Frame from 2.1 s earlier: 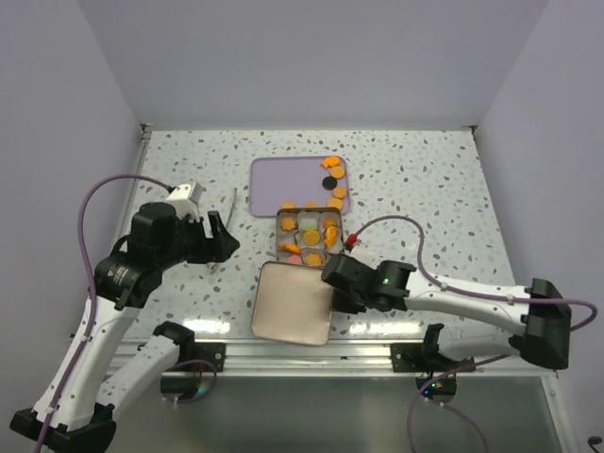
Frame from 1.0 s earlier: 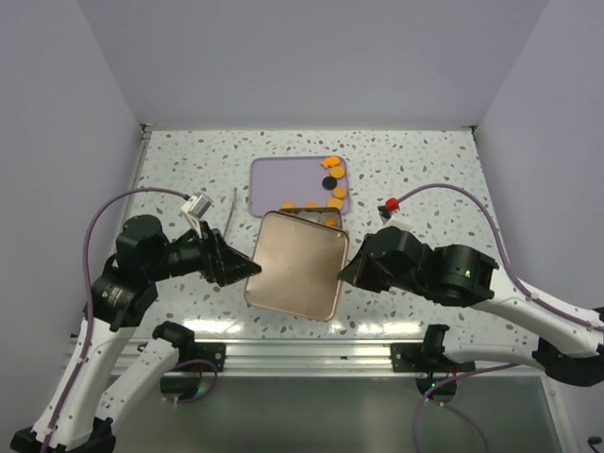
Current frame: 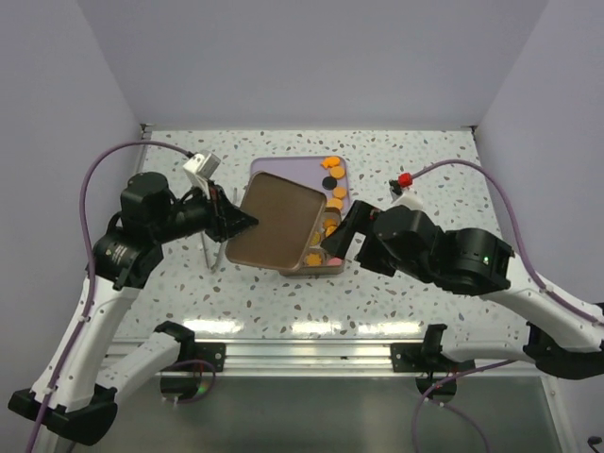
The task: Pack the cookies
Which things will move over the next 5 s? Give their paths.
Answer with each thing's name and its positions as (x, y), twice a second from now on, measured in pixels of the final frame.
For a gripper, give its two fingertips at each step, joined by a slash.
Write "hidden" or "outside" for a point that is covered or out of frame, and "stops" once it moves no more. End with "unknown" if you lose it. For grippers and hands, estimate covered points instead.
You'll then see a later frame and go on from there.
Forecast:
gold square tin lid: (277, 221) (245, 193) (233, 186) (230, 186) (228, 179) (241, 182) (307, 187) (315, 209) (317, 219) (317, 230) (316, 233)
robot's left gripper: (255, 217)/(257, 219) (213, 190)/(217, 193) (207, 188)/(211, 191) (204, 185)/(208, 189) (211, 192)/(215, 196) (212, 189)/(228, 211) (213, 172)/(238, 187) (247, 235)/(265, 235) (246, 242)/(263, 237) (255, 241)/(270, 237) (260, 240)/(273, 236)
robot's right gripper: (323, 241)/(356, 253) (288, 181)/(315, 207) (236, 150)/(255, 183) (235, 155)/(250, 182) (237, 160)/(237, 162) (254, 164)/(255, 166) (328, 173)/(328, 175) (332, 194)/(333, 196) (333, 213)/(334, 215) (336, 219)/(337, 220) (340, 229)/(341, 231)

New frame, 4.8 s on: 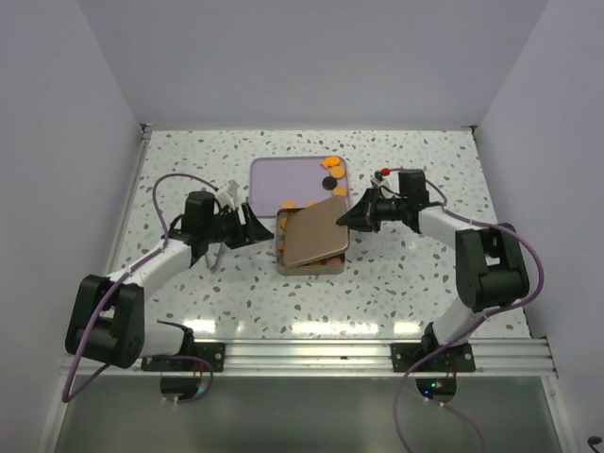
robot's left gripper: (258, 240)/(272, 235) (261, 241)/(274, 237) (262, 242)/(275, 237) (265, 238)/(278, 233) (272, 238)/(285, 233) (273, 240)/(287, 235) (274, 240)/(288, 235) (274, 240)/(288, 235) (276, 241)/(284, 238) (276, 239)/(280, 238) (271, 241)/(281, 238)
robot's right gripper: (337, 223)/(338, 225) (342, 237)/(344, 239) (345, 241)/(351, 248) (345, 236)/(351, 242) (338, 234)/(344, 240) (325, 231)/(339, 242) (320, 228)/(342, 239) (317, 233)/(341, 244) (316, 235)/(341, 246) stops

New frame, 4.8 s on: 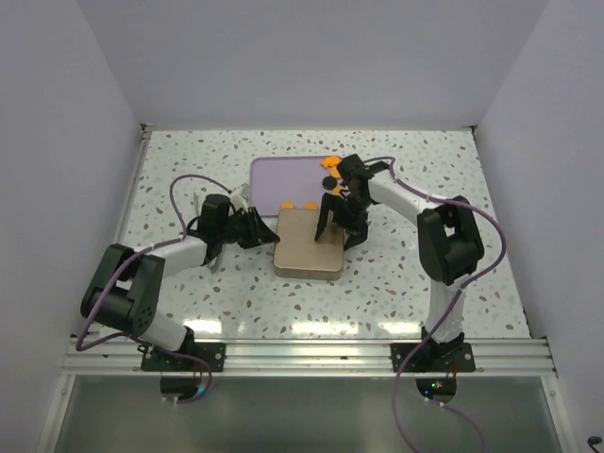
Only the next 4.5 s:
robot's left gripper: (275, 240)/(279, 239) (264, 241)/(283, 236) (242, 216)/(266, 212) (172, 211)/(205, 200) (158, 238)/(191, 228) (173, 232)/(206, 228) (178, 219)/(211, 218) stops
robot's right gripper: (316, 239)/(342, 249) (318, 234)/(346, 245) (330, 214)/(359, 225) (365, 202)/(393, 203) (375, 205)/(407, 208) (373, 209)/(404, 210) (383, 227)/(416, 229) (392, 231)/(425, 231) (390, 217)/(421, 216) (390, 213)/(421, 211)

